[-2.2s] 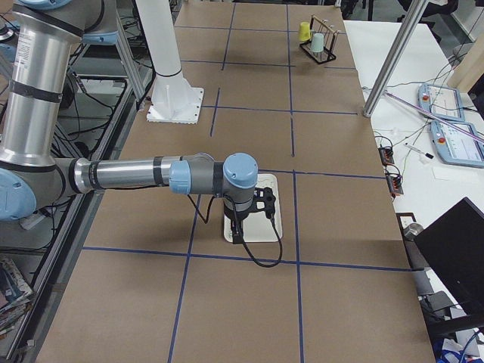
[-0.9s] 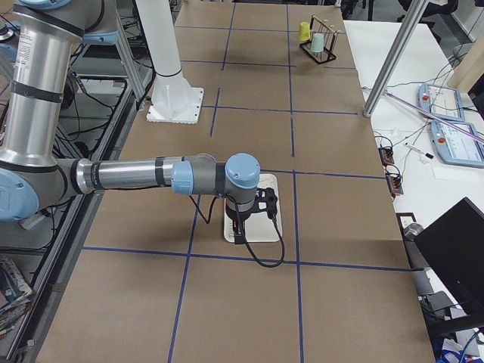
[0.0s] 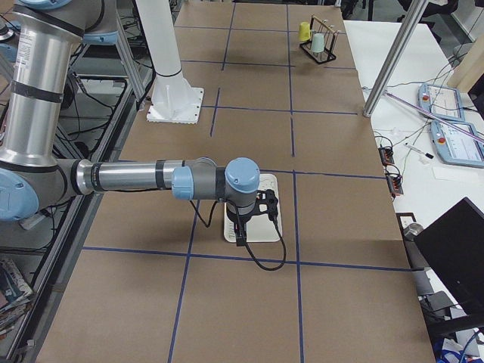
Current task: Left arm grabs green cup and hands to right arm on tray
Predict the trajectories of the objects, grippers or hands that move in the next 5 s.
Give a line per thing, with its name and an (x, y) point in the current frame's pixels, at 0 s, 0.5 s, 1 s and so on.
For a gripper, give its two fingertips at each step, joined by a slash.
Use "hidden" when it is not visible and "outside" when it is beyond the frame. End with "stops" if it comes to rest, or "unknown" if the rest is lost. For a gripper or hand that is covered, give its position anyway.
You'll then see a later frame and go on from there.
robot's left gripper: outside/(270, 4) (273, 5)/(270, 9) (284, 15)/(284, 19) (299, 27)/(300, 33) (309, 31)/(311, 38) (314, 33)/(316, 41) (314, 36)/(316, 45) stops

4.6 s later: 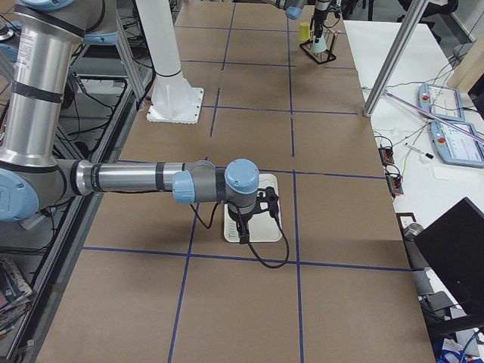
pale green cup: (319, 44) (320, 39) (319, 32) (317, 25) (309, 27) (295, 38) (285, 41) (275, 44) (271, 47) (268, 50) (261, 47)
robot's left gripper: (313, 41)/(315, 47) (315, 38)/(316, 43) (312, 30)/(313, 35) (310, 21)/(311, 26) (304, 18)/(304, 23) (289, 35)/(289, 39) (277, 45)/(276, 45) (271, 43)/(270, 41) (268, 44)/(268, 41) (263, 49)/(264, 44) (254, 47)/(256, 40)
robot's right gripper: (238, 214)/(243, 239) (238, 212)/(242, 237) (238, 211)/(242, 236) (238, 210)/(242, 235) (244, 194)/(250, 218) (264, 160)/(270, 181) (265, 131)/(270, 151) (261, 103)/(265, 124) (259, 84)/(261, 105) (260, 68)/(261, 89) (257, 47)/(256, 69)

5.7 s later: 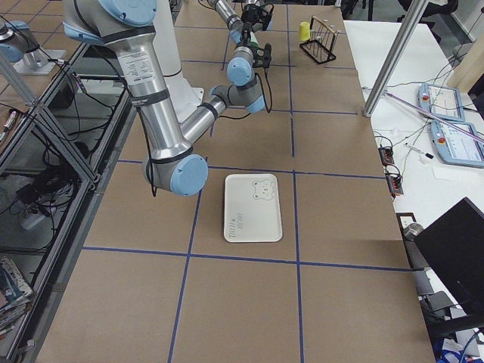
robot's left gripper: (242, 45)/(246, 35) (236, 44)/(241, 33) (232, 45)/(236, 34) (229, 45)/(233, 34) (228, 44)/(233, 33) (228, 44)/(232, 33) (229, 45)/(235, 28) (245, 47)/(252, 31) (269, 53)/(275, 41) (287, 51)/(293, 46) (294, 47)/(298, 46)
robot's right gripper: (248, 30)/(247, 53) (243, 26)/(241, 48) (241, 25)/(240, 47) (238, 26)/(236, 47) (233, 30)/(233, 41) (232, 36)/(232, 36) (232, 35)/(232, 36) (244, 48)/(244, 48) (266, 98)/(266, 99) (261, 153)/(261, 154) (251, 187)/(251, 188)

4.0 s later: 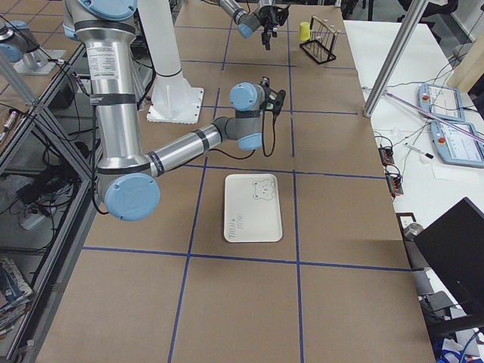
robot's left gripper: (268, 53)/(274, 41) (287, 51)/(292, 46) (294, 47)/(298, 46) (294, 46)/(298, 46) (293, 46)/(298, 45) (293, 46)/(298, 45) (292, 46)/(297, 46) (289, 38)/(290, 42) (288, 14)/(285, 20) outside/(277, 6) (273, 1)/(270, 6)
robot's right gripper: (265, 95)/(265, 96) (262, 150)/(262, 151) (252, 186)/(251, 187) (248, 194)/(248, 195) (250, 193)/(250, 193) (255, 194)/(255, 194) (259, 183)/(260, 194) (265, 178)/(265, 201) (259, 199)/(258, 223) (250, 209)/(249, 233) (241, 219)/(240, 245)

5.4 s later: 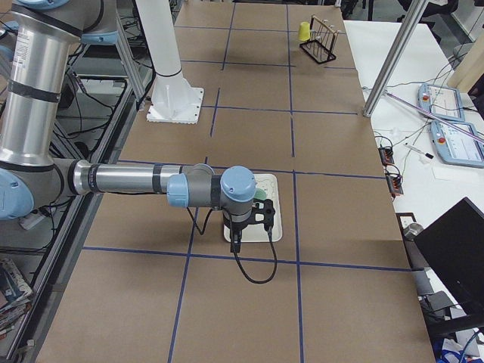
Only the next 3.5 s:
robot's left gripper: (267, 0)/(264, 6) outside/(261, 5) outside/(256, 2) stops

